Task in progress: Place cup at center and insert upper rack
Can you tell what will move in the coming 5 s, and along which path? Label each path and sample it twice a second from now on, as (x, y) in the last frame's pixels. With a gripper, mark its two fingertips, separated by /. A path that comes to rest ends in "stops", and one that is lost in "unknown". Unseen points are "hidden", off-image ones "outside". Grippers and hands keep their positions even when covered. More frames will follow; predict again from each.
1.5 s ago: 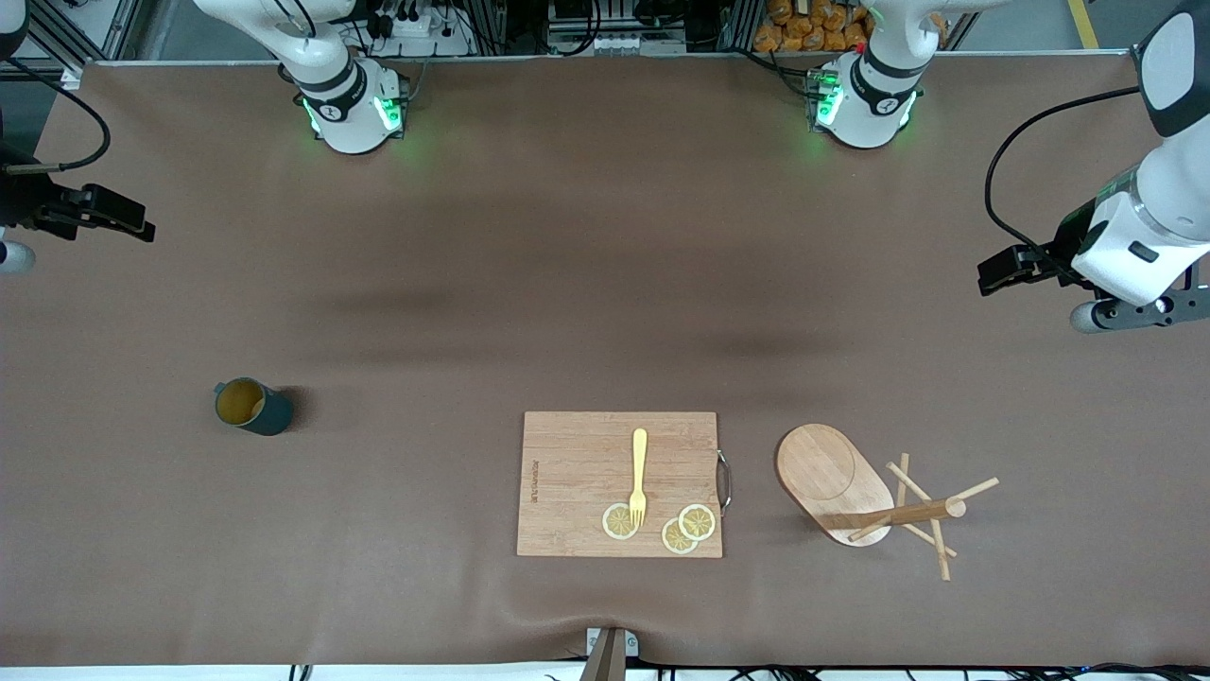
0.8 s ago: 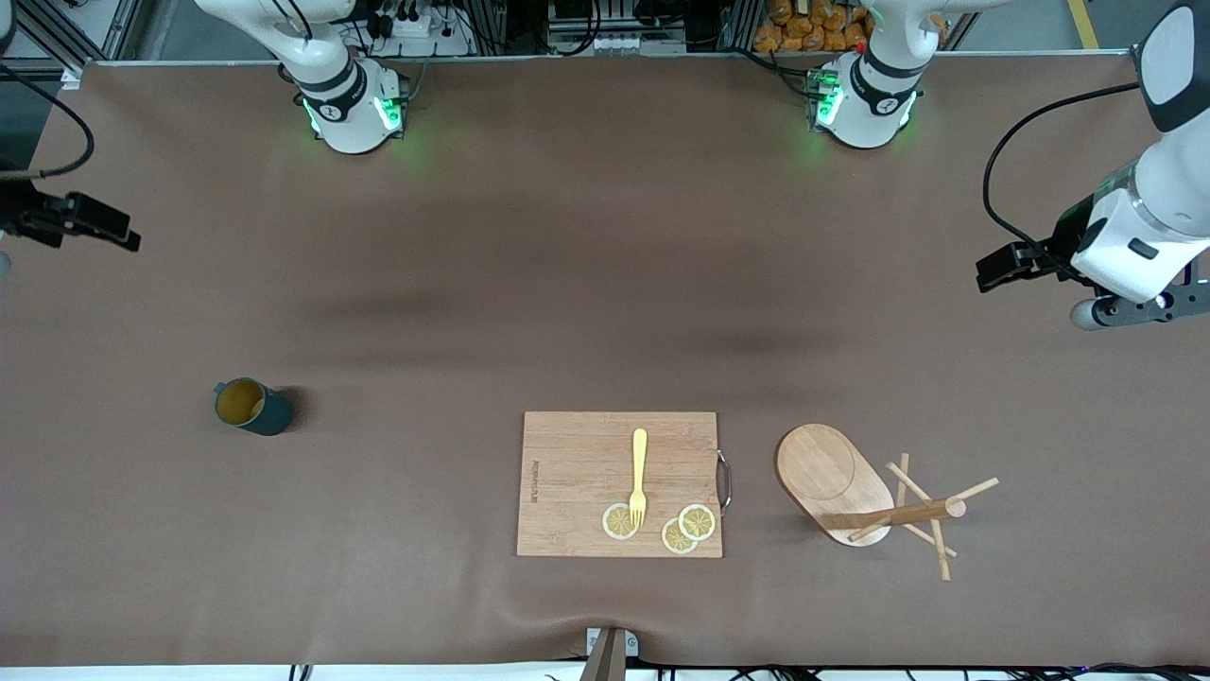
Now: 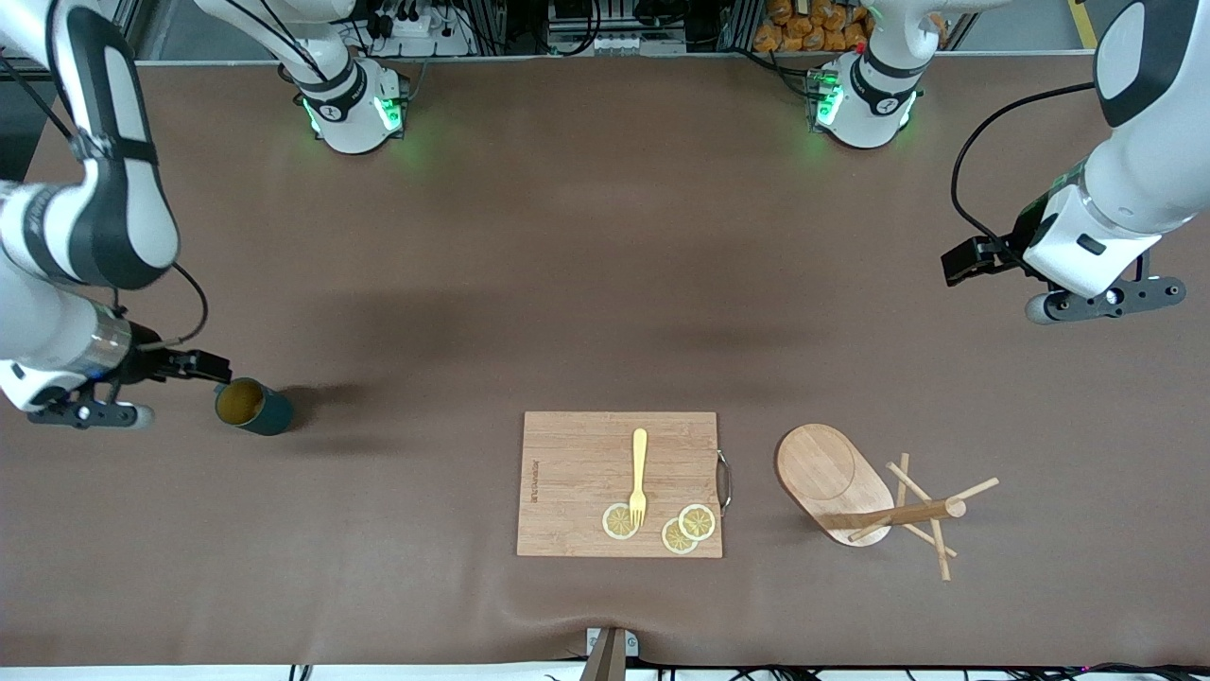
dark teal mug: (251, 405) (251, 405) (251, 405) (251, 405) (252, 405) (250, 409) (251, 420) (288, 414) (352, 392) (468, 347) hidden
robot's right gripper: (168, 375)/(227, 377) (203, 396)/(258, 395) (219, 406)/(272, 404) (233, 411)/(285, 408) (245, 410)/(285, 407) (254, 409)/(270, 407) (258, 410)/(261, 410) (283, 406)/(286, 406) (362, 385)/(365, 385) (486, 344)/(489, 345) (568, 290)/(571, 291)

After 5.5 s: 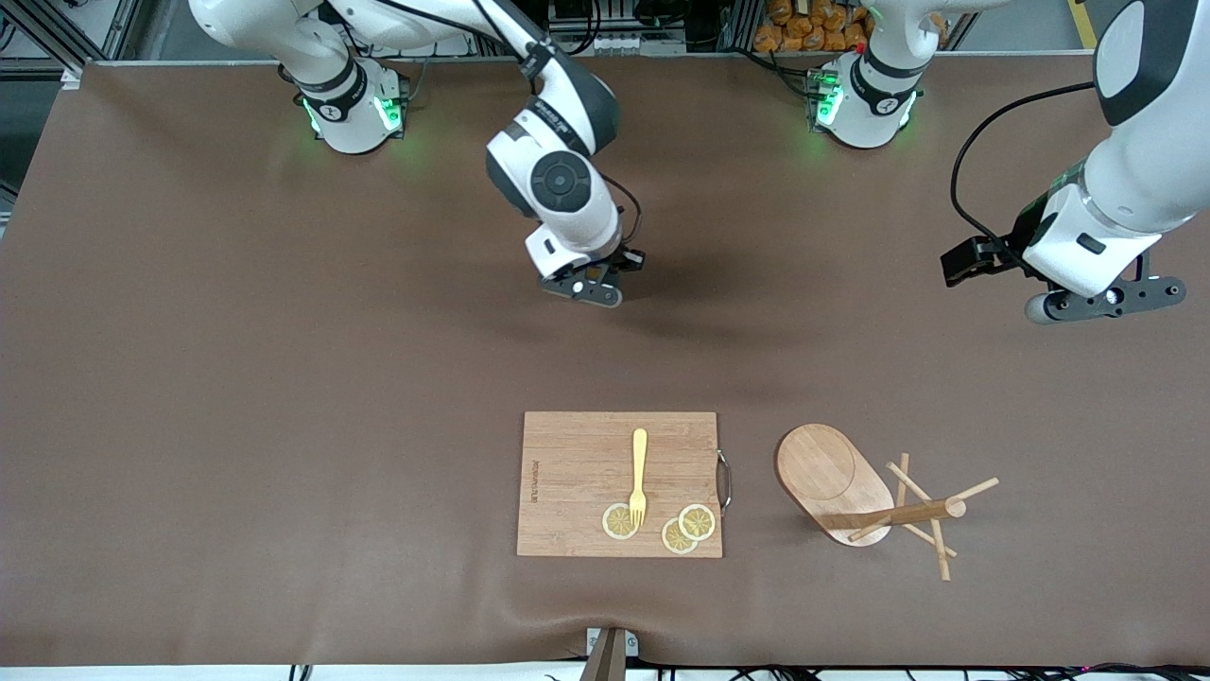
robot's left gripper: (949, 281)/(1021, 271) (952, 281)/(1023, 271) (955, 282)/(1026, 271) (956, 282)/(1029, 272) (957, 282)/(1029, 272) (956, 281)/(1028, 271) (950, 280)/(1022, 271) (928, 276)/(1000, 267) (890, 272)/(958, 256) (768, 246)/(829, 216) (679, 236)/(732, 197)
robot's right gripper: (612, 265)/(614, 265) (626, 255)/(628, 256) (626, 253)/(628, 254) (622, 255)/(628, 257) (610, 250)/(640, 261) (609, 263)/(657, 279) (492, 279)/(549, 292) (324, 300)/(386, 306) (153, 314)/(224, 314) (67, 319)/(144, 321) (60, 328)/(135, 330)

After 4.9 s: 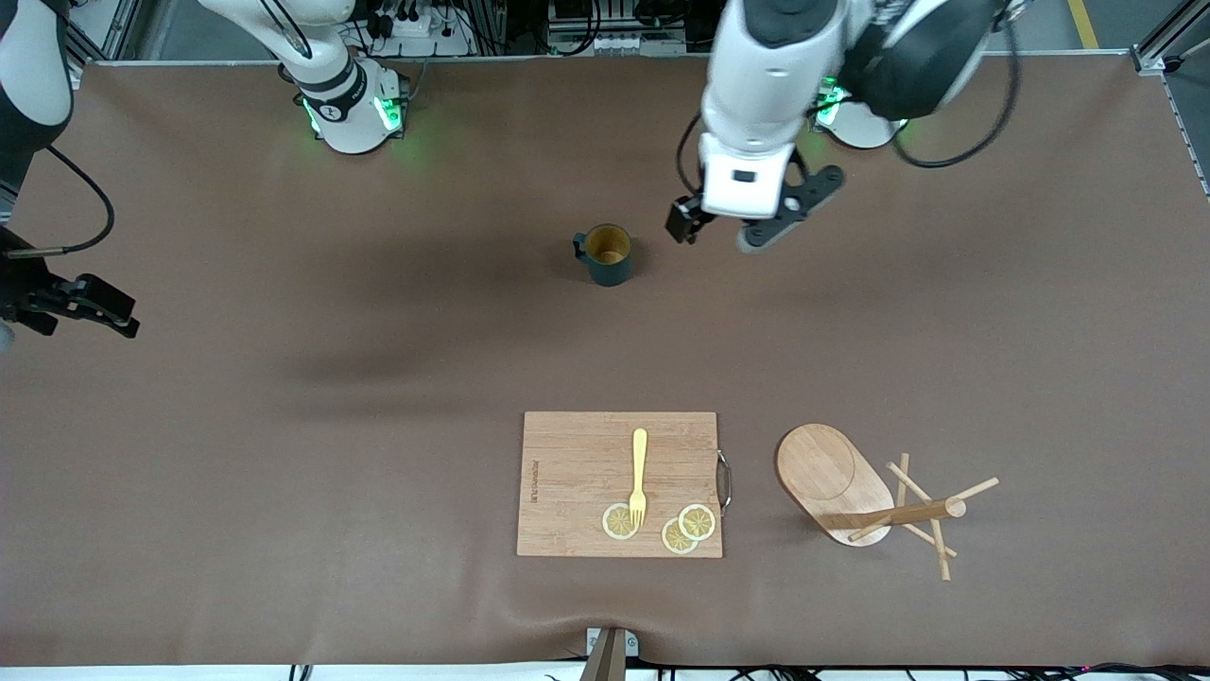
dark teal mug: (605, 253) (605, 253) (605, 253) (605, 253) (605, 253) (605, 253) (605, 254) (607, 259) (605, 253) (577, 251) (580, 263)
robot's left gripper: (689, 236)/(742, 198) (613, 235)/(657, 194) (581, 230)/(618, 191) (553, 236)/(588, 201) (551, 251)/(585, 218) (558, 261)/(590, 228) (565, 266)/(593, 235) (571, 261)/(589, 241) (578, 254)/(584, 247) (545, 246)/(553, 240) (532, 253)/(540, 246)
robot's right gripper: (56, 329)/(131, 331) (67, 324)/(140, 327) (70, 323)/(142, 326) (74, 322)/(146, 324) (85, 319)/(155, 321) (104, 318)/(169, 319) (102, 318)/(167, 320) (101, 318)/(167, 320) (79, 317)/(149, 319) (77, 309)/(146, 312) (64, 304)/(135, 307)

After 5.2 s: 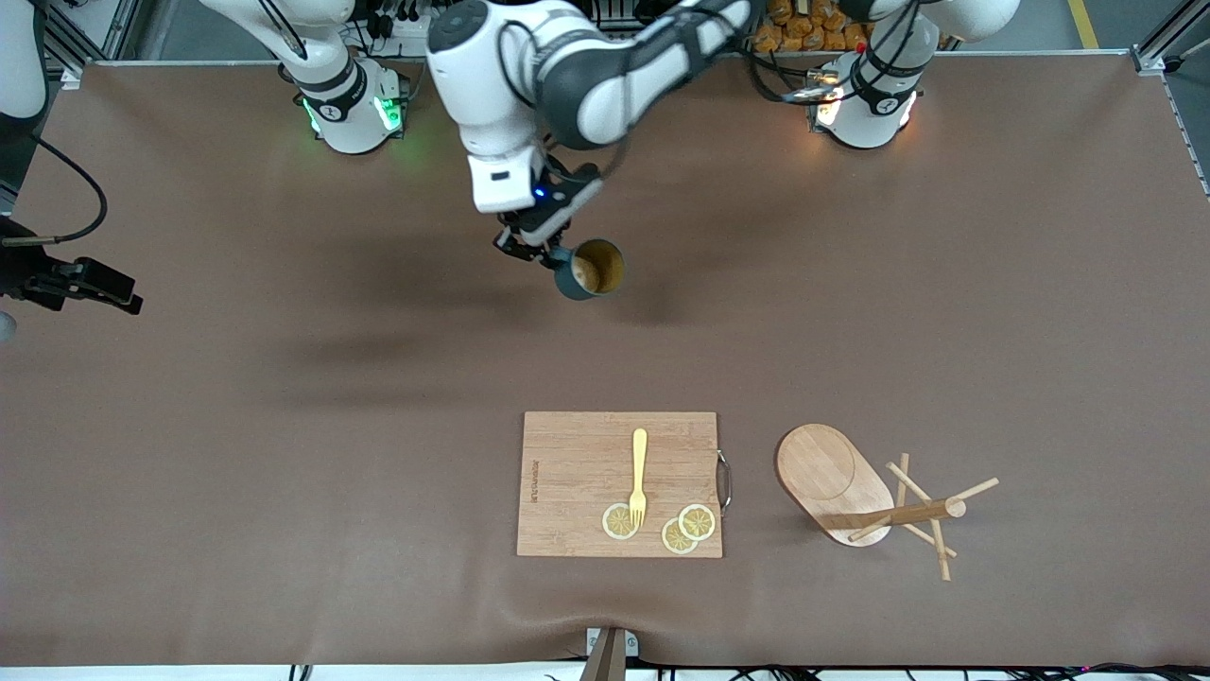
dark teal mug: (588, 270) (658, 309) (728, 348) (793, 387) (833, 432) (842, 447) (859, 458) (867, 461) (881, 465) (886, 464) (891, 468)
robot's left gripper: (546, 262)/(555, 255) (623, 295)/(633, 287) (700, 330)/(710, 322) (798, 370)/(802, 362) (864, 431)/(862, 419) (884, 446)/(880, 434) (895, 458)/(890, 446) (906, 462)/(901, 451) (914, 466)/(908, 455) (922, 463)/(917, 452) (927, 463)/(922, 453)

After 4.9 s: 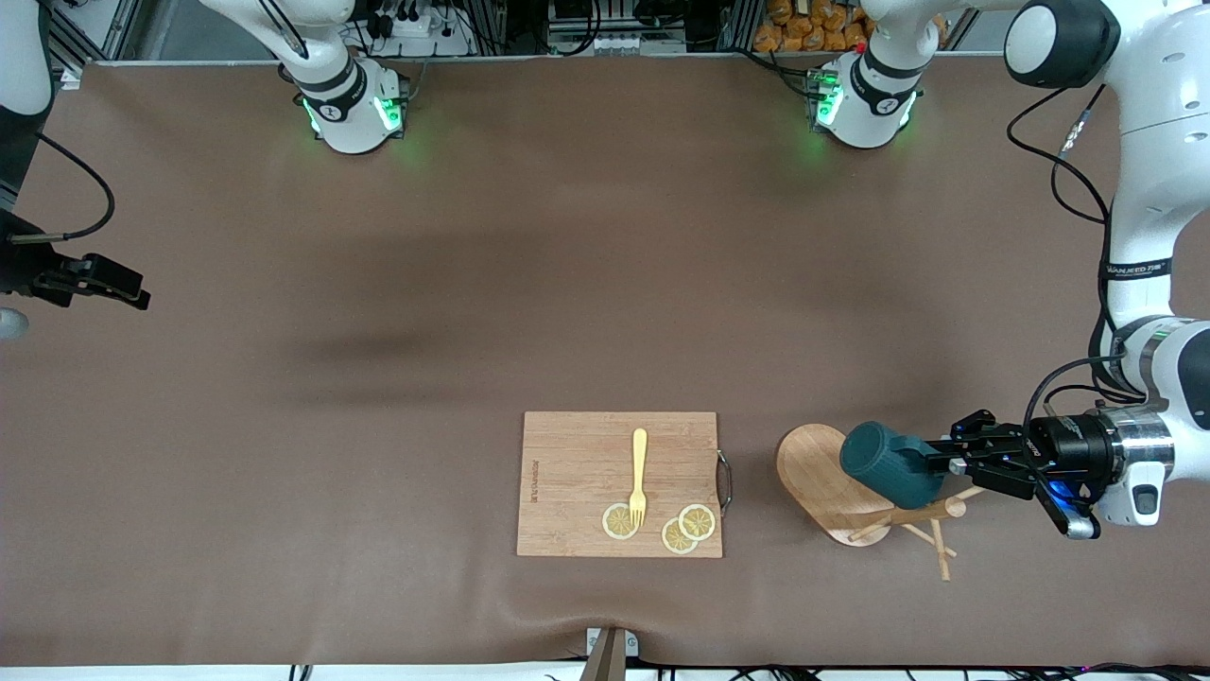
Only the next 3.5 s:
dark teal mug: (892, 465) (889, 476) (886, 486) (883, 495) (883, 491) stops
robot's left gripper: (927, 463)/(922, 453) (926, 463)/(921, 453) (940, 466)/(935, 455) (947, 475)/(932, 446) (965, 470)/(944, 425) (944, 385)/(968, 358) (966, 280)/(1035, 277) (1004, 198)/(1084, 200)
robot's right gripper: (73, 300)/(144, 302) (69, 305)/(141, 308) (64, 305)/(138, 306) (82, 280)/(154, 282) (85, 278)/(157, 281) (89, 280)/(161, 282) (88, 283)/(160, 285) (79, 278)/(149, 283)

